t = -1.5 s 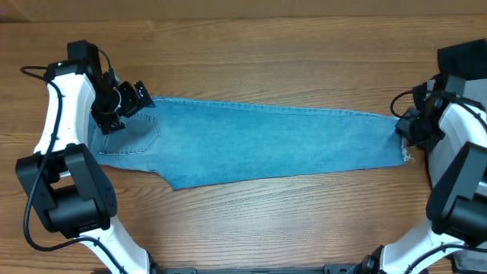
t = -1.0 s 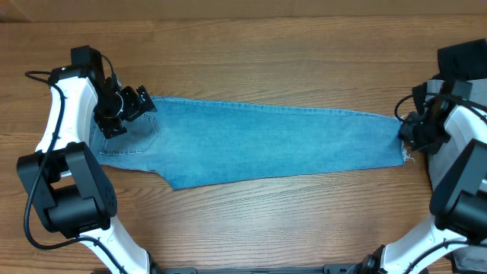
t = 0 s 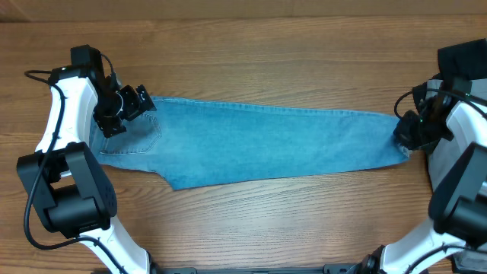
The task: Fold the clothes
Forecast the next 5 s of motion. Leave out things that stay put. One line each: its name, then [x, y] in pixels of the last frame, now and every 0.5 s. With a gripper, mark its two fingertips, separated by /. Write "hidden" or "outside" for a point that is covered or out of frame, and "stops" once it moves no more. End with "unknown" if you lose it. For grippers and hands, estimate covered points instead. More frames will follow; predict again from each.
blue jeans: [236, 140] [230, 140] [225, 140] [219, 140] stops
robot's right gripper: [397, 140]/[397, 140] [353, 122]/[354, 122] [317, 130]/[317, 130] [294, 132]/[311, 137] [339, 115]/[344, 117] [322, 120]/[325, 122] [325, 120]/[329, 123] [320, 147]/[325, 151] [341, 132]/[348, 141] [348, 124]/[369, 138] [337, 136]/[355, 149]

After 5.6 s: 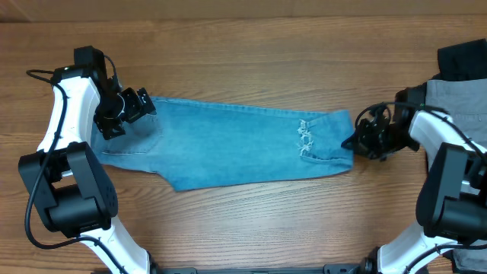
blue jeans: [221, 141] [224, 140] [207, 139] [208, 139] [208, 139] [208, 139] [207, 138] [202, 138] [195, 138] [189, 139] [189, 139]
robot's left gripper: [126, 132]/[155, 113] [126, 133]/[156, 114] [126, 134]/[156, 115] [139, 134]/[167, 115] [259, 122]/[261, 121] [294, 139]/[294, 139] [309, 141]/[309, 141] [315, 142]/[316, 142] [306, 148]/[308, 147] [258, 136]/[263, 134] [284, 135]/[292, 134]
robot's right gripper: [344, 146]/[345, 146] [341, 129]/[341, 129] [302, 133]/[303, 134] [344, 134]/[345, 134] [337, 130]/[338, 131] [336, 131]/[337, 131] [333, 131]/[334, 131] [316, 126]/[317, 126] [302, 125]/[303, 126] [282, 132]/[282, 133] [286, 132]/[287, 132]

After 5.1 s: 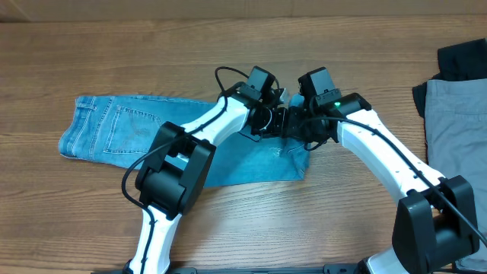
robot's left gripper: [286, 134]/[296, 133] [281, 138]/[284, 138] [284, 140]/[297, 139] [237, 133]/[249, 128] [201, 130]/[216, 123] [201, 133]/[219, 126] [196, 137]/[219, 129] [195, 137]/[219, 129] [188, 142]/[216, 134] stops
robot's right gripper: [289, 132]/[290, 132] [281, 127]/[281, 128] [286, 125]/[286, 126] [278, 132]/[279, 132] [297, 141]/[297, 141] [318, 137]/[319, 137] [275, 153]/[287, 153] [251, 136]/[270, 135] [266, 136]/[284, 136] [265, 141]/[285, 141] [275, 141]/[275, 141]

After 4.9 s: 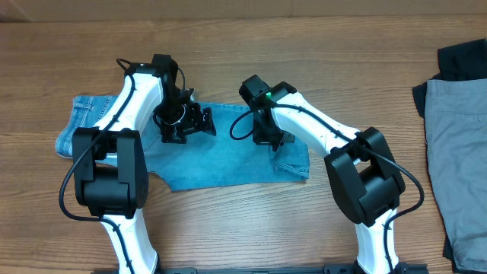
blue jeans: [186, 141] [180, 141] [178, 141] [179, 141] [180, 141] [180, 141] [181, 141] [181, 141] [186, 141] [194, 141] [202, 141]
robot's left gripper: [186, 142]/[215, 134] [186, 142]/[215, 134] [171, 145]/[201, 135] [166, 147]/[196, 137] stops
robot's right gripper: [275, 141]/[275, 141] [257, 122]/[257, 122] [230, 138]/[238, 139] [276, 137]/[281, 137] [273, 168]/[273, 168] [285, 118]/[291, 119] [277, 116]/[277, 116] [293, 120]/[293, 120] [290, 123]/[317, 129] [273, 143]/[288, 146] [297, 148]/[297, 148]

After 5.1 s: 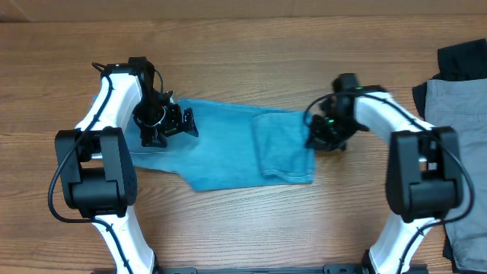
blue jeans: [203, 141] [238, 137] [235, 133] [228, 133] stops
robot's left gripper: [167, 146]/[197, 135] [172, 140]/[201, 129] [180, 133]/[207, 121] [178, 137]/[206, 126] [180, 139]/[207, 130] [193, 139]/[221, 133] [190, 141]/[218, 135] [188, 143]/[217, 137] [187, 143]/[216, 137] [186, 143]/[216, 137] [238, 136]/[264, 132]
robot's right gripper: [309, 147]/[310, 147] [352, 129]/[352, 129] [303, 124]/[303, 124] [252, 125]/[267, 131] [277, 123]/[283, 126] [251, 157]/[253, 158] [240, 138]/[241, 139] [231, 127]/[242, 130] [248, 123]/[253, 124] [283, 102]/[297, 109] [319, 90]/[348, 107]

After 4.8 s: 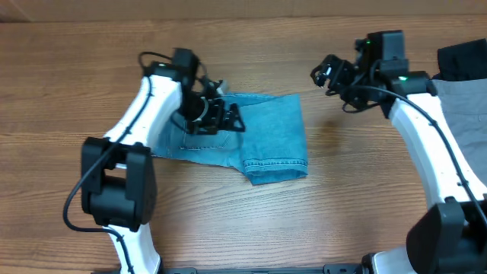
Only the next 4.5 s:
robot's left gripper: [218, 133]/[245, 129] [239, 143]/[265, 136] [253, 127]/[261, 125] [252, 120]/[262, 119] [238, 129]/[255, 127] [249, 127]/[250, 127] [252, 150]/[253, 150] [237, 154]/[238, 154] [162, 118]/[199, 114] [103, 116]/[137, 106]
robot's right gripper: [313, 76]/[341, 93] [319, 105]/[349, 121] [300, 142]/[314, 146] [289, 156]/[302, 160] [287, 156]/[299, 161] [286, 154]/[299, 158] [286, 154]/[299, 159] [285, 153]/[300, 159] [276, 151]/[305, 162] [272, 151]/[300, 161]

